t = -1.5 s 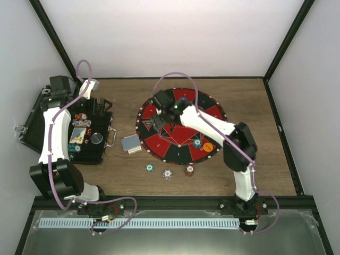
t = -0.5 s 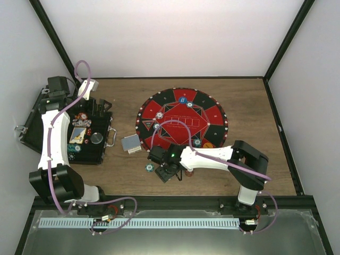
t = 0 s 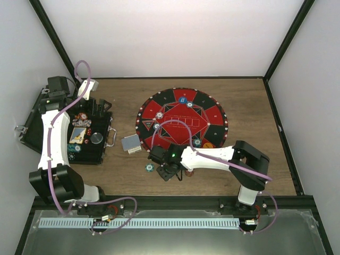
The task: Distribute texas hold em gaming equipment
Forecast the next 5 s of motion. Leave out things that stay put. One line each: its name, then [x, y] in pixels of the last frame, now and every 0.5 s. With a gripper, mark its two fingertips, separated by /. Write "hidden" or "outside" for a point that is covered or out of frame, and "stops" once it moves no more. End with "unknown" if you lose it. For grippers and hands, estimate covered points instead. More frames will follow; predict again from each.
robot's right gripper: [163, 174]/[169, 169] [162, 175]/[170, 168] [163, 175]/[170, 170] [164, 174]/[170, 169] [165, 152]/[172, 148] [185, 105]/[192, 103] [196, 101]/[203, 100] [195, 101]/[205, 100] [187, 103]/[200, 100] [155, 163]/[170, 152] [162, 176]/[174, 166]

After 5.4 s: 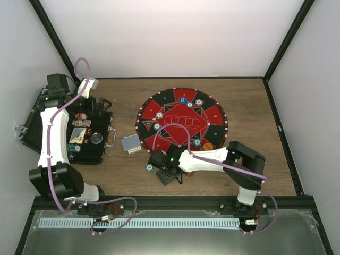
robot's right gripper: [163, 179]/[173, 170] [165, 177]/[172, 172] [165, 177]/[173, 171] [165, 176]/[171, 171] [164, 172]/[170, 167] [181, 145]/[188, 142] [201, 131]/[209, 130] [202, 136]/[209, 135] [200, 134]/[212, 133] [178, 148]/[195, 143] [182, 168]/[196, 162]

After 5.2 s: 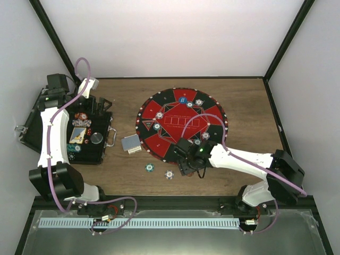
robot's right gripper: [182, 168]/[195, 163] [184, 170]/[194, 166] [185, 169]/[192, 166] [184, 165]/[192, 162] [167, 147]/[175, 144] [154, 134]/[160, 131] [152, 137]/[158, 134] [150, 137]/[160, 132] [162, 140]/[176, 133] [180, 163]/[195, 156] [182, 170]/[196, 164]

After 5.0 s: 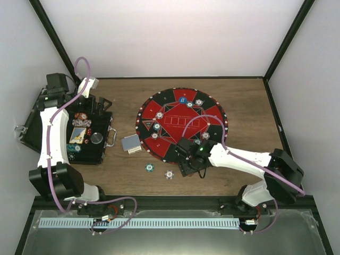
robot's right gripper: [182, 170]/[196, 165] [183, 171]/[195, 166] [184, 171]/[194, 167] [185, 171]/[192, 168] [184, 166]/[191, 163] [176, 114]/[184, 112] [176, 109]/[182, 108] [176, 108]/[182, 106] [175, 105]/[181, 104] [178, 103]/[184, 101] [177, 103]/[184, 101]

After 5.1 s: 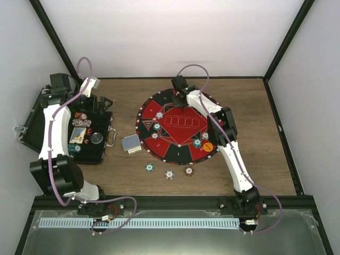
robot's right gripper: [177, 103]/[184, 102] [175, 105]/[184, 103] [170, 96]/[182, 93] [166, 136]/[180, 129] [181, 172]/[197, 165] [182, 174]/[196, 169] [184, 173]/[194, 168] [185, 171]/[192, 168] [183, 169]/[191, 165] [185, 145]/[193, 142] [197, 131]/[204, 130]

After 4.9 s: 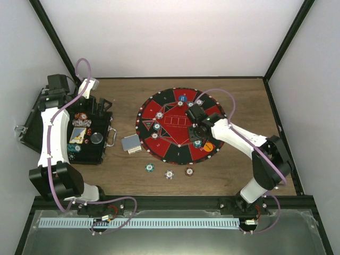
robot's left gripper: [95, 99]/[111, 104] [96, 99]/[111, 106] [106, 109]/[120, 117] [111, 121]/[123, 133] [117, 133]/[125, 148] [119, 136]/[125, 153] [120, 137]/[125, 154] [121, 136]/[125, 153] [122, 137]/[126, 154] [123, 138]/[126, 154] [123, 139]/[126, 153]
robot's right gripper: [193, 135]/[200, 133] [210, 127]/[218, 127] [211, 134]/[219, 135] [210, 132]/[223, 134] [200, 115]/[219, 116] [187, 118]/[206, 117] [185, 120]/[204, 119] [184, 120]/[202, 120] stops

